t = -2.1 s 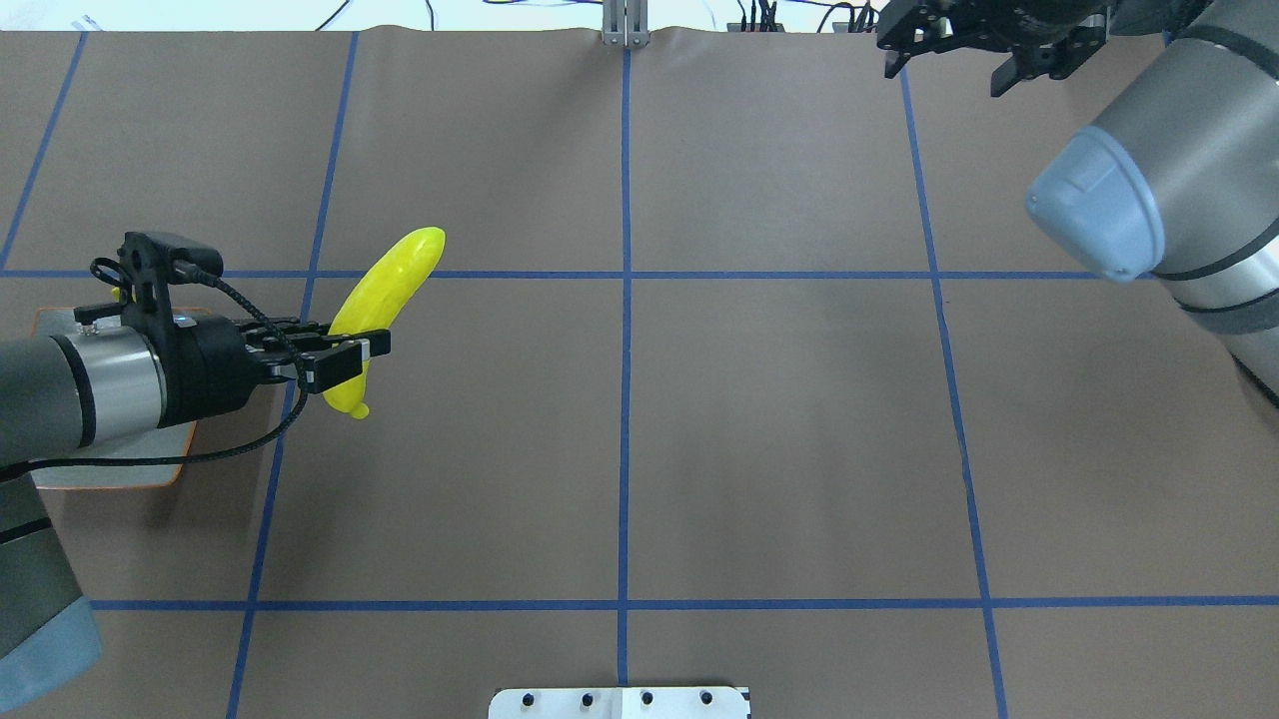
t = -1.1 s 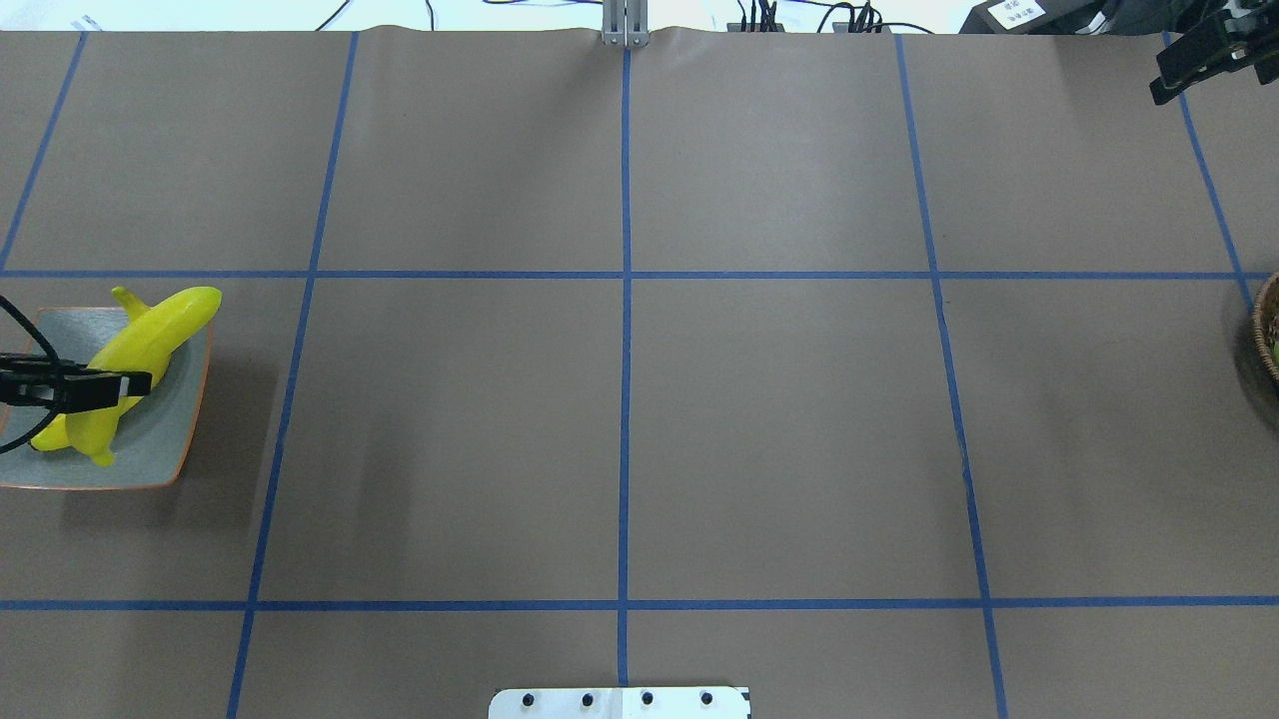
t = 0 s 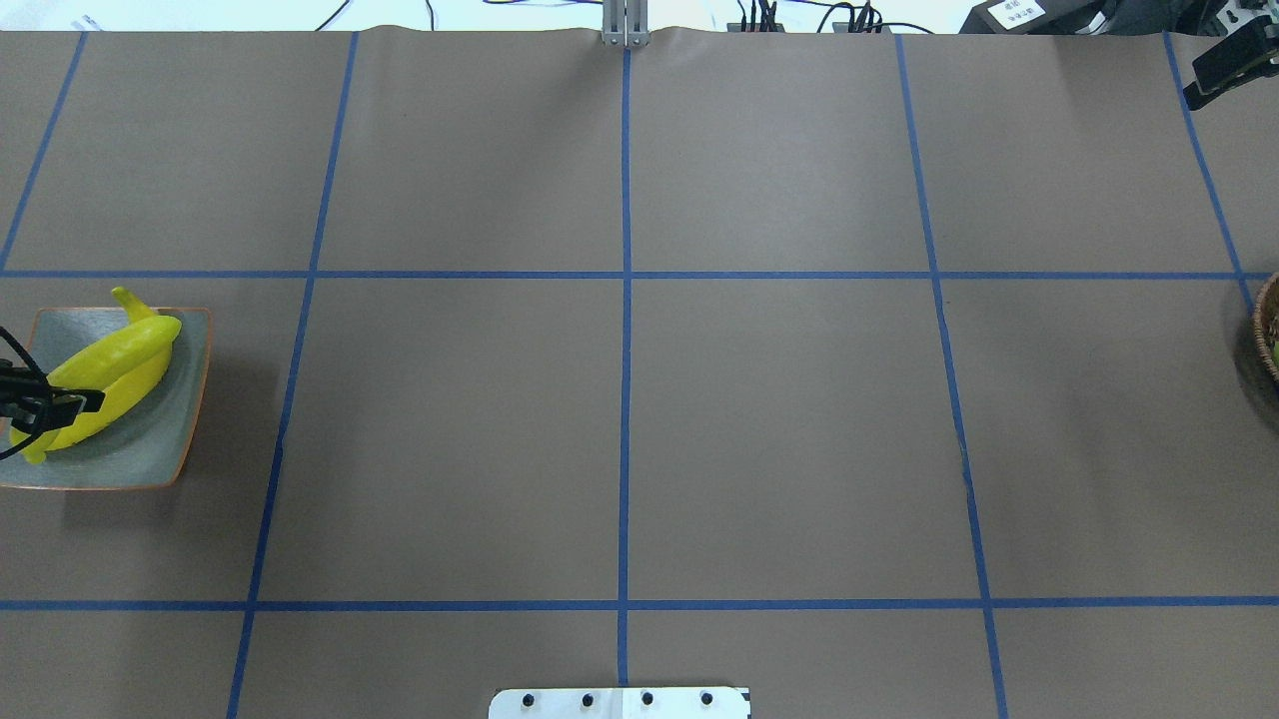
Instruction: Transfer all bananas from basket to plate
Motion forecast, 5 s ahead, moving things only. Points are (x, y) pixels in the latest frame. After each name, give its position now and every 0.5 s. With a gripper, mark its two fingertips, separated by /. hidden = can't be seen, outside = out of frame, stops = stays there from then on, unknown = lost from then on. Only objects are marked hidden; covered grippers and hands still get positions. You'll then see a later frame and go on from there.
bright yellow banana: (94, 373) (99, 377) (104, 379) (110, 388) (134, 421) stops
robot's left gripper: (72, 386)/(99, 401) (71, 384)/(100, 402) (60, 378)/(98, 401) (60, 369)/(108, 398) (57, 360)/(115, 397) (53, 349)/(109, 385) (60, 327)/(117, 362) stops
robot's right gripper: (1191, 101)/outside (1190, 99)/outside (1189, 97)/outside (1188, 96)/outside (1188, 95)/outside (1189, 98)/outside (1217, 129)/outside outside outside outside outside

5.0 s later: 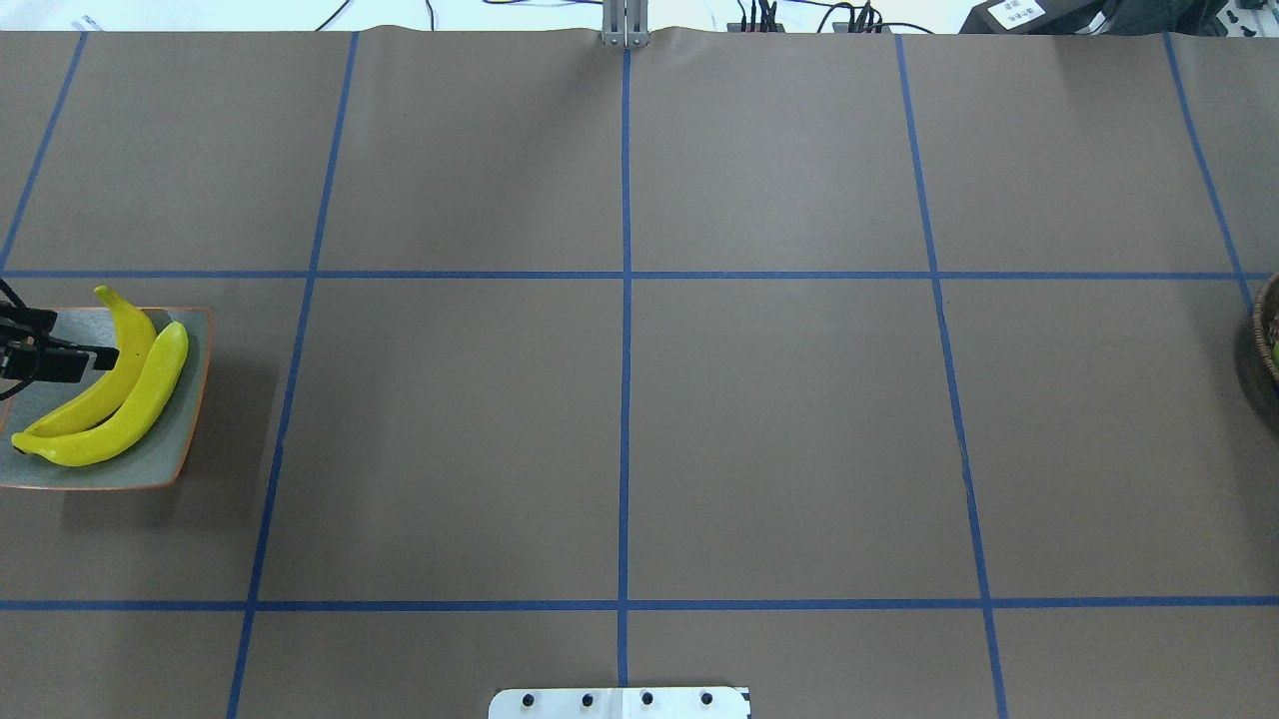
large yellow banana: hidden hidden hidden hidden hidden hidden hidden hidden (1243, 122) (1030, 116) (824, 121)
robot's left gripper: (58, 323)/(115, 359) (56, 322)/(113, 358) (56, 322)/(113, 358) (57, 321)/(114, 356) (59, 320)/(116, 356) (59, 320)/(116, 356) (59, 321)/(115, 357) (60, 320)/(117, 355) (72, 313)/(129, 344) (151, 260)/(209, 276) (252, 192)/(307, 186)
robot's right gripper: outside outside outside outside outside outside outside outside (1212, 107)/(1243, 104) (990, 67)/(1021, 78) (798, 49)/(828, 74)

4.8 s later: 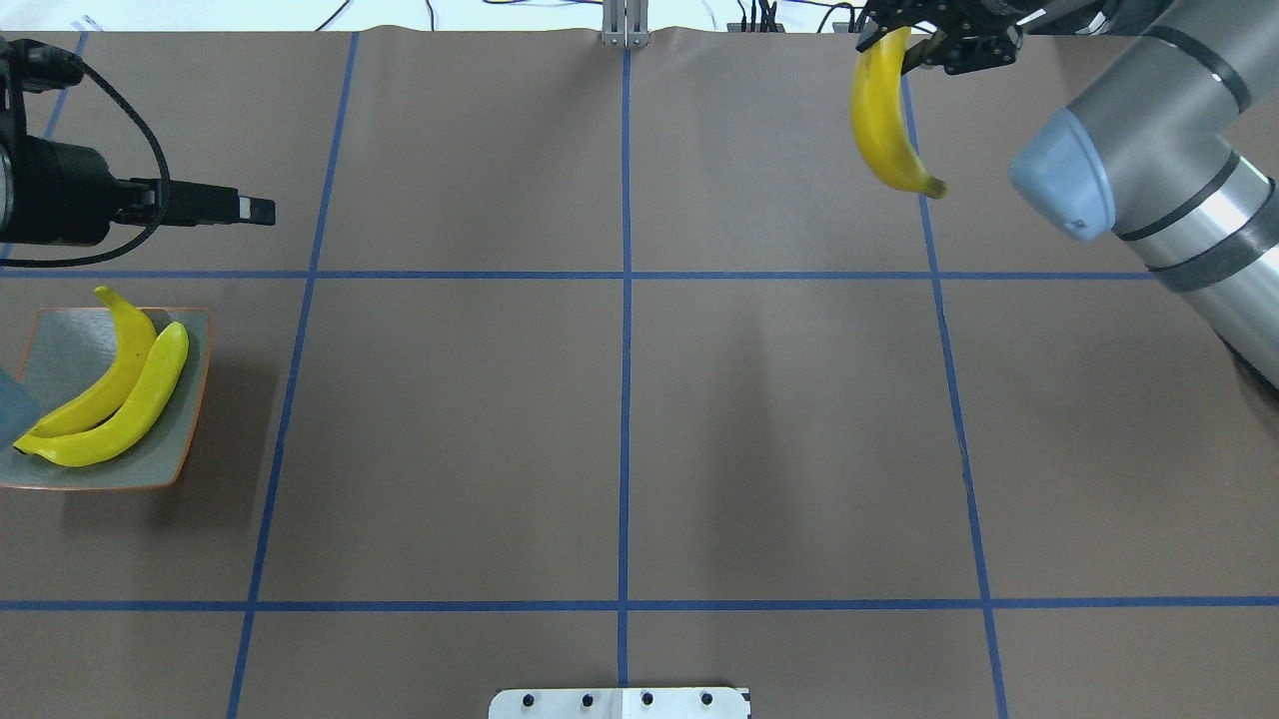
large yellow banana: (883, 112) (710, 139) (598, 160) (538, 192) (509, 214) (508, 218) (494, 224) (421, 257) (349, 290) (237, 346) (163, 350)
robot's left gripper: (219, 212)/(275, 213) (335, 181)/(389, 161) (442, 224)/(497, 203) (470, 245)/(523, 229) (488, 245)/(528, 233) (503, 243)/(526, 237) (499, 246)/(523, 239) (469, 259)/(491, 253) (359, 320)/(380, 314) (216, 388)/(236, 389) (109, 385)/(128, 390)
robot's right gripper: (856, 47)/(887, 69) (702, 65)/(731, 94) (592, 79)/(624, 110) (523, 103)/(557, 136) (500, 123)/(535, 157) (496, 127)/(532, 161) (493, 102)/(579, 169) (607, 74)/(694, 131) (811, 64)/(897, 89) (1025, 84)/(1109, 79) (1182, 99)/(1259, 71)

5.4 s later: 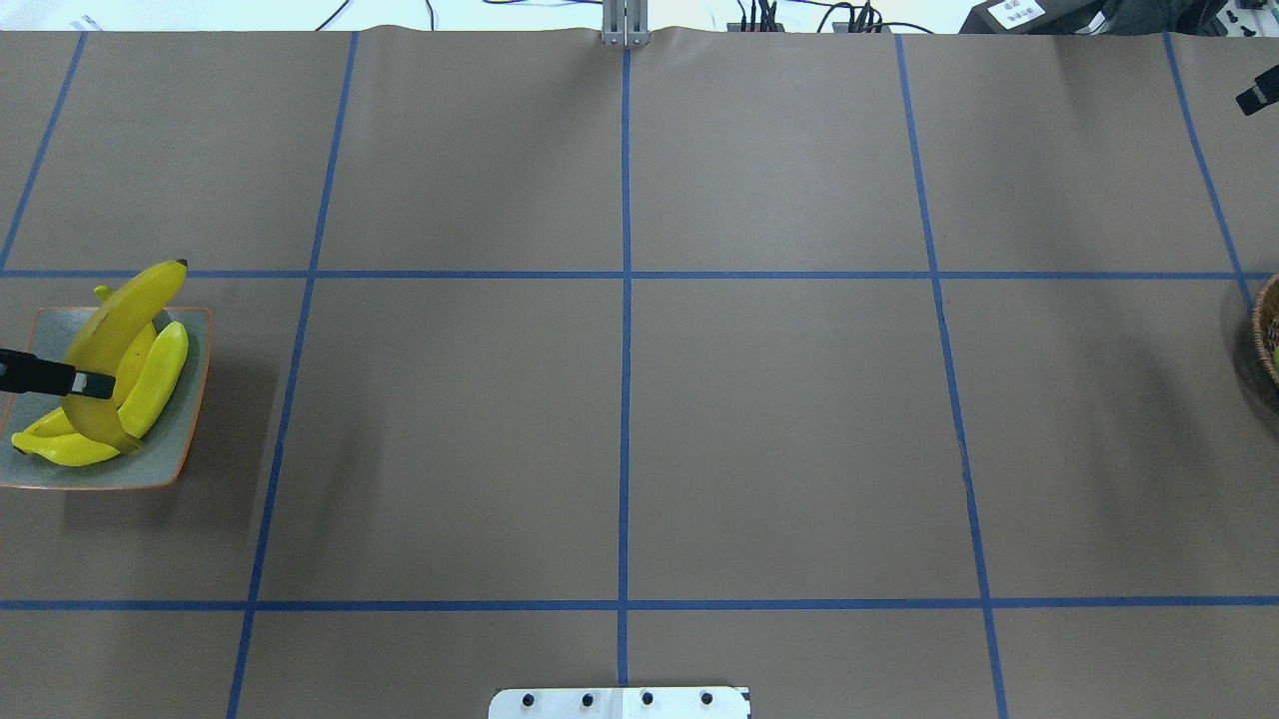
large yellow banana: (106, 354) (105, 358) (115, 375) (117, 390) (101, 395) (107, 394) (121, 400) (136, 415) stops
robot's left gripper: (94, 385)/(113, 389) (89, 391)/(110, 397) (86, 404)/(105, 418) (100, 428)/(117, 443) (69, 423)/(86, 440) (64, 420)/(81, 437) (59, 413)/(86, 440) (47, 404)/(85, 442) (41, 383)/(80, 420) (45, 352)/(85, 386) (43, 345)/(85, 380)
robot's right gripper: (1243, 106)/outside (1247, 107)/outside (1248, 108)/outside (1248, 107)/outside (1247, 107)/outside (1247, 107)/outside (1246, 106)/outside (1245, 104)/outside (1250, 114)/outside outside outside

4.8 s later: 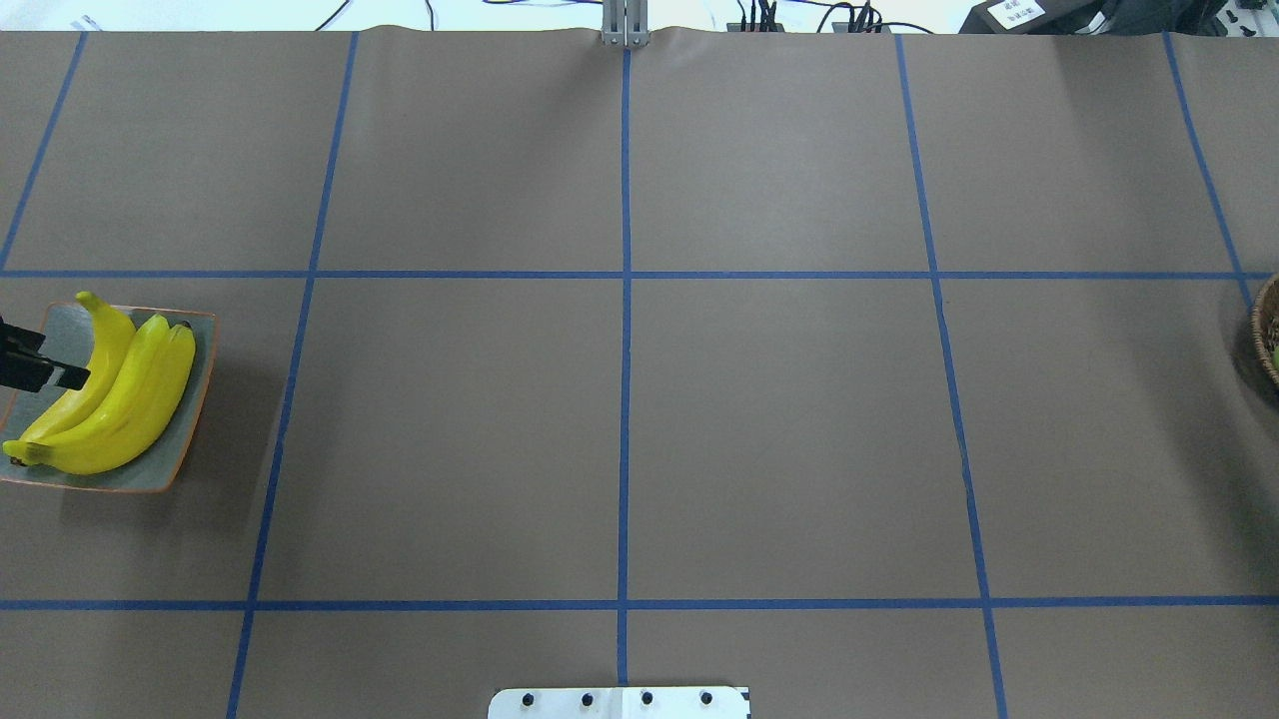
yellow banana: hidden hidden hidden hidden hidden hidden hidden hidden hidden (1243, 99) (1046, 109)
robot's left gripper: (45, 347)/(86, 381) (41, 342)/(82, 377) (34, 342)/(75, 378) (32, 342)/(73, 377) (32, 341)/(73, 377) (32, 341)/(73, 377) (32, 341)/(73, 377) (32, 342)/(73, 378) (33, 343)/(74, 378) (40, 338)/(82, 371) (81, 304)/(127, 326)
robot's right gripper: outside outside outside outside outside outside outside outside outside outside (1089, 139)/(1111, 116)

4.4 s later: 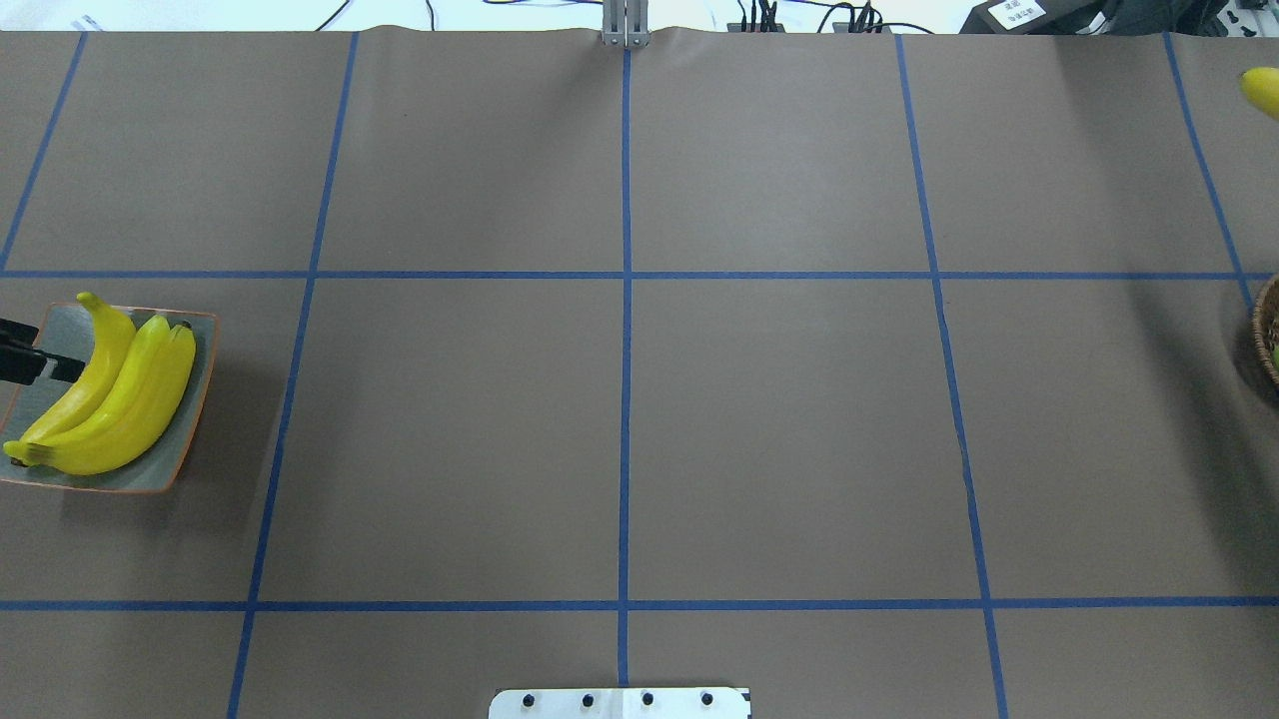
yellow banana: (1273, 98) (1076, 107) (880, 117) (713, 133) (625, 156) (577, 180) (554, 194) (546, 196) stops
robot's left gripper: (38, 340)/(80, 373) (69, 313)/(115, 338) (156, 241)/(206, 243) (247, 186)/(301, 149) (387, 181)/(442, 115) (441, 149)/(493, 71) (467, 164)/(519, 88) (494, 189)/(547, 119) (516, 191)/(554, 142) (526, 185)/(550, 154) (524, 186)/(548, 155)
robot's right gripper: outside (1124, 140)/(1146, 116) (891, 158)/(915, 134) (731, 203)/(757, 175) (647, 220)/(675, 189) (612, 259)/(639, 227) (583, 265)/(610, 232) (571, 262)/(599, 228) (571, 261)/(599, 227) (570, 260)/(597, 226) (555, 270)/(613, 203)

